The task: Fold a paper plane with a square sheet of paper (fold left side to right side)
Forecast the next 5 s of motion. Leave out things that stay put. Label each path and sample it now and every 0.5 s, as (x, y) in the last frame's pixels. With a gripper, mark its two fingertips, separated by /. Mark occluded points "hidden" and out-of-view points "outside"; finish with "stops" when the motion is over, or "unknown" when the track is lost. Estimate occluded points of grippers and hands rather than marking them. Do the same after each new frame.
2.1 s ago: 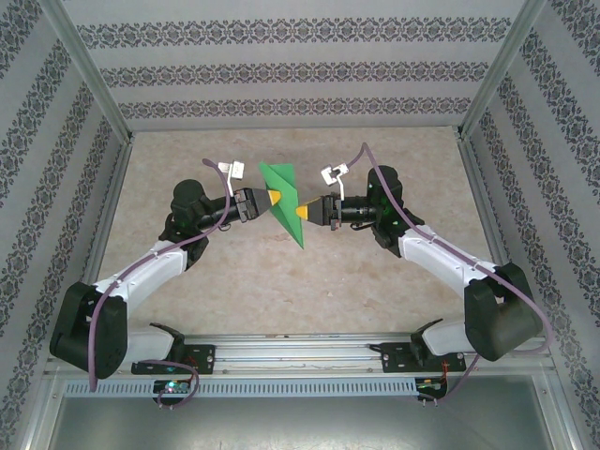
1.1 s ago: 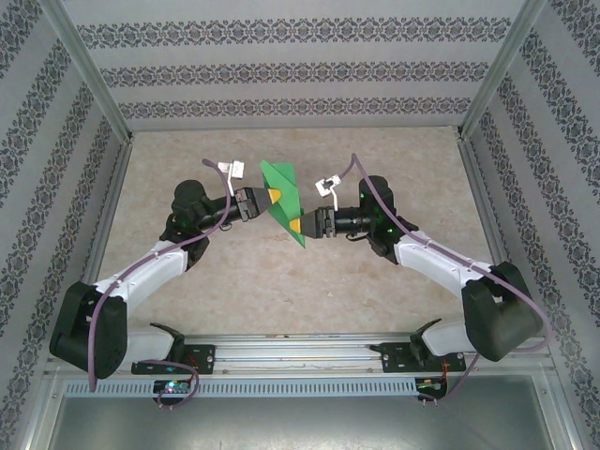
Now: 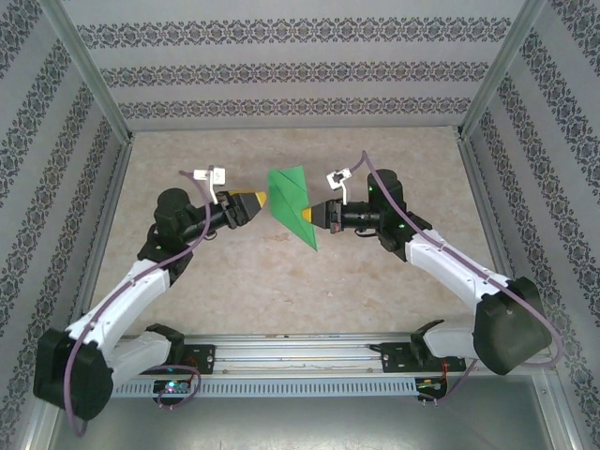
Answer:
green folded paper: (291, 202) (307, 199) (317, 195) (318, 195) (319, 195) (318, 197) (318, 199) (318, 202) (317, 206) (317, 211) (311, 227)
robot's left gripper: (256, 193)/(266, 195) (200, 201)/(225, 202) (171, 215)/(204, 213) (169, 216)/(203, 216) (168, 217)/(203, 216) (182, 216)/(216, 216) (230, 214)/(251, 208) (282, 203)/(295, 196) (298, 196)/(308, 191) (310, 194)/(310, 193) (300, 219)/(300, 219)
robot's right gripper: (303, 214)/(303, 214) (314, 209)/(315, 209) (326, 201)/(326, 201) (321, 196)/(322, 196) (318, 202)/(320, 201) (309, 214)/(325, 206) (328, 218)/(354, 215) (350, 219)/(376, 228) (357, 217)/(380, 228) (354, 221)/(374, 232) (336, 225)/(350, 232)

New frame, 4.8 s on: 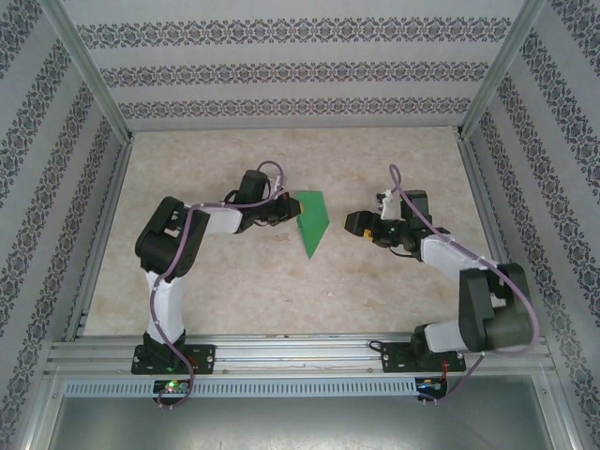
green folded paper: (312, 219) (308, 237) (309, 238) (309, 241) (311, 244) (311, 248) stops
robot's left gripper: (302, 210)/(303, 210) (299, 228)/(300, 228) (299, 229)/(299, 229) (296, 231)/(298, 231) (274, 222)/(283, 224) (302, 261)/(315, 270) (309, 263)/(322, 273) (307, 263)/(317, 272) (307, 264)/(311, 268) stops
robot's right gripper: (344, 224)/(359, 231) (321, 224)/(333, 229) (315, 224)/(322, 227) (319, 222)/(321, 223) (325, 228)/(325, 228) (327, 232)/(327, 232) (327, 231)/(327, 232) (327, 231)/(327, 231) (327, 233)/(328, 233) (338, 225)/(346, 230) (357, 227)/(367, 233)

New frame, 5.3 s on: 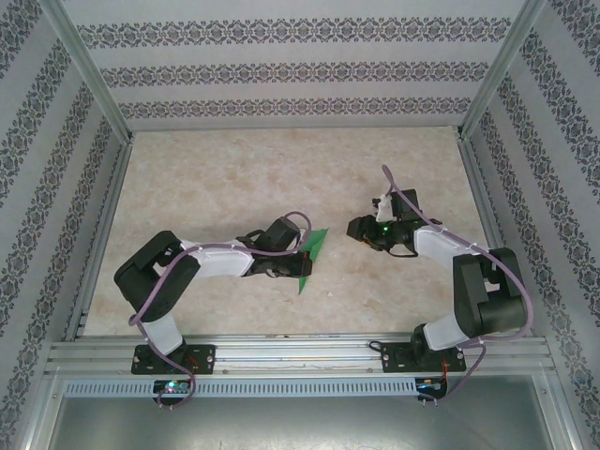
robot's left gripper: (310, 270)/(311, 270) (312, 264)/(313, 264) (313, 264)/(314, 263) (315, 262)/(315, 262) (315, 263)/(315, 263) (313, 263)/(315, 262) (306, 258)/(311, 256) (309, 255)/(313, 253) stops
robot's right gripper: (347, 232)/(356, 238) (330, 239)/(340, 244) (321, 243)/(330, 248) (316, 241)/(325, 246) stops

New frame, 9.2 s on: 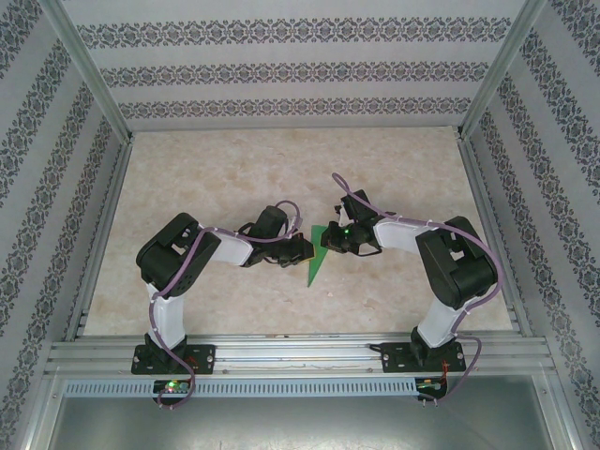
robot's left gripper: (315, 257)/(316, 256) (315, 257)/(316, 257) (311, 256)/(314, 254) (313, 244)/(314, 244) (318, 260)/(318, 259) stops

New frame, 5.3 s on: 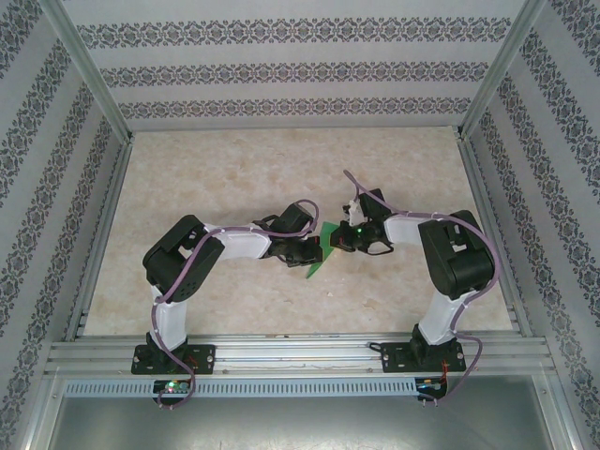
robot's left gripper: (320, 262)/(320, 262) (320, 261)/(320, 261) (320, 261)/(321, 261) (320, 261)/(320, 261) (320, 261)/(321, 261) (320, 261)/(320, 261) (320, 262)/(321, 262) (322, 267)/(322, 267) (320, 271)/(321, 271) (320, 272)/(321, 272) (317, 282)/(317, 282)
robot's right gripper: (331, 244)/(331, 244) (339, 233)/(340, 233) (351, 218)/(351, 218) (352, 207)/(353, 207) (329, 236)/(329, 236) (327, 248)/(327, 248) stops

